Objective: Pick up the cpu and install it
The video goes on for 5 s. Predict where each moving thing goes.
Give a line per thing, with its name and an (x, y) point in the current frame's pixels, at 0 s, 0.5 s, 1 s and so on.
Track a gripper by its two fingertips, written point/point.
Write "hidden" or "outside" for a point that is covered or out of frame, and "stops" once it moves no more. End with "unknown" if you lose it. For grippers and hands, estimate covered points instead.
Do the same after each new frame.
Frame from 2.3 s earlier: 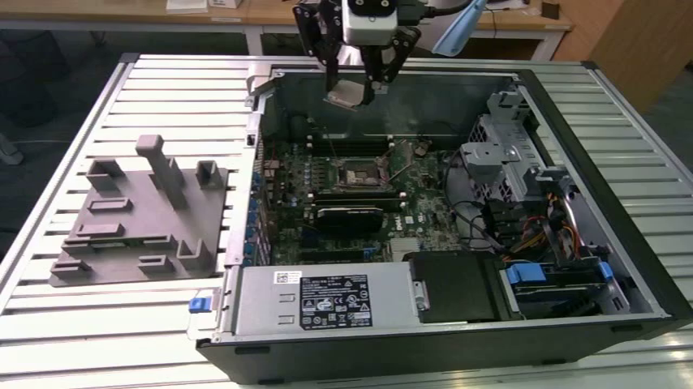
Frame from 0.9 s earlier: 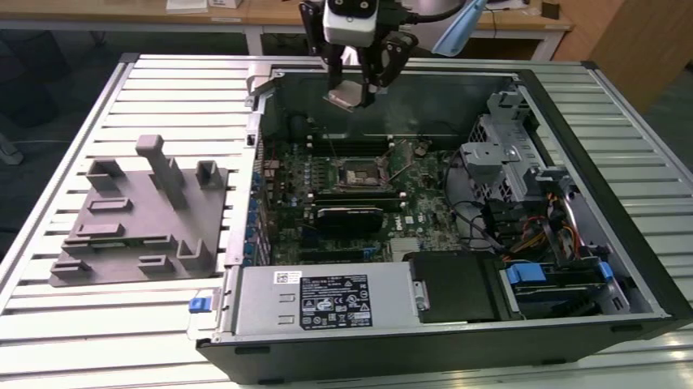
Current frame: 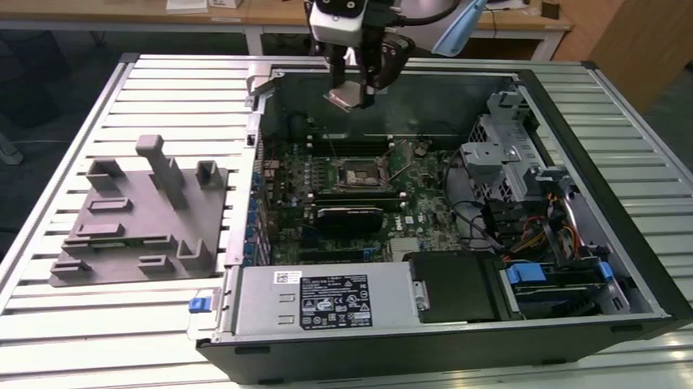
gripper: (363, 113)/(339, 96) (363, 114)/(340, 96) (362, 115)/(342, 96) (362, 115)/(343, 96) (361, 117)/(344, 97) (360, 118)/(346, 98) (359, 120)/(348, 99) (358, 122)/(349, 100) (357, 123)/(351, 101) stops

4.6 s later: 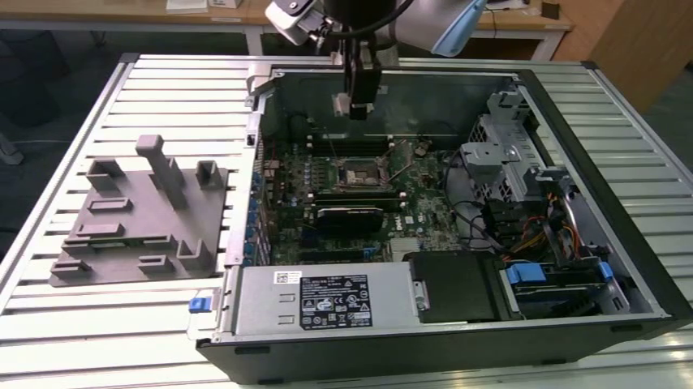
silver square CPU: (353, 104) (355, 106) (358, 109) (362, 112) (362, 117) (363, 122) (364, 126) (365, 130) (366, 133) stops
gripper: (356, 125)/(352, 103) (359, 127)/(354, 106) (362, 130)/(358, 109) (365, 133)/(360, 111) (365, 137)/(360, 116) (366, 141)/(361, 120) (367, 145)/(362, 124) (367, 149)/(363, 128) (368, 153)/(364, 132) stops

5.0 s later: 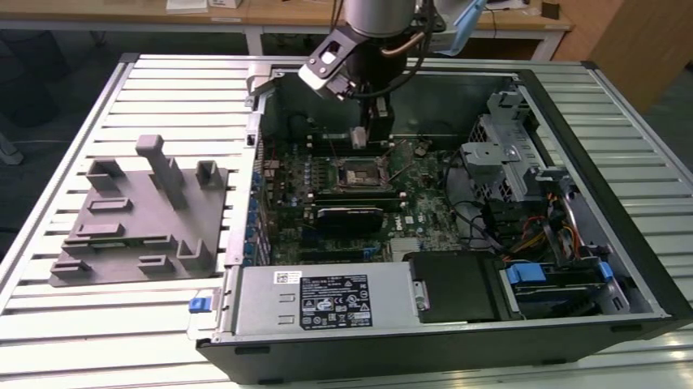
silver square CPU: (368, 137) (368, 139) (368, 141) (367, 145) (367, 149) (367, 152) (367, 153) (366, 155) (365, 159) (365, 162) (365, 165)
gripper: (371, 155)/(367, 134) (371, 156)/(367, 136) (370, 159)/(366, 139) (370, 163)/(366, 143) (369, 167)/(365, 147) (369, 170)/(365, 149) (369, 170)/(365, 150) (368, 174)/(364, 153) (368, 176)/(364, 156) stops

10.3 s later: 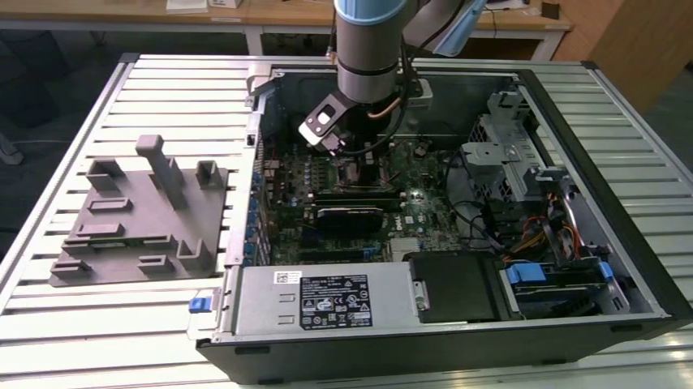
gripper: (363, 190)/(359, 167) (363, 190)/(359, 167) (363, 189)/(359, 166) (363, 187)/(360, 164) (363, 182)/(360, 165) (362, 175)/(361, 169) (362, 170)/(362, 170) stops

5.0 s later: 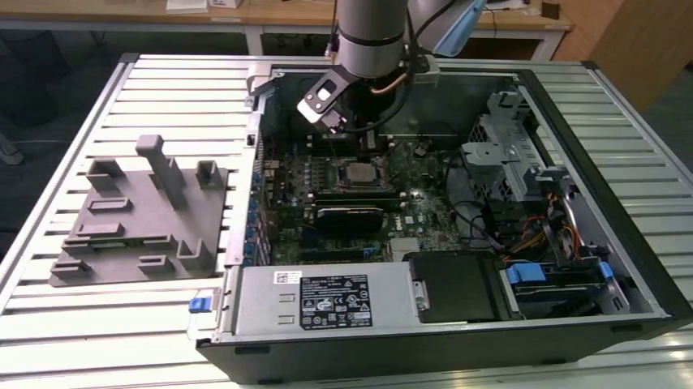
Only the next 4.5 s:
gripper: (362, 165)/(362, 165) (362, 163)/(362, 163) (363, 158)/(363, 158) (363, 151)/(363, 151) (363, 150)/(363, 150) (364, 152)/(364, 152) (370, 152)/(370, 152) (371, 155)/(371, 155) (373, 157)/(372, 157) (379, 157)/(379, 157)

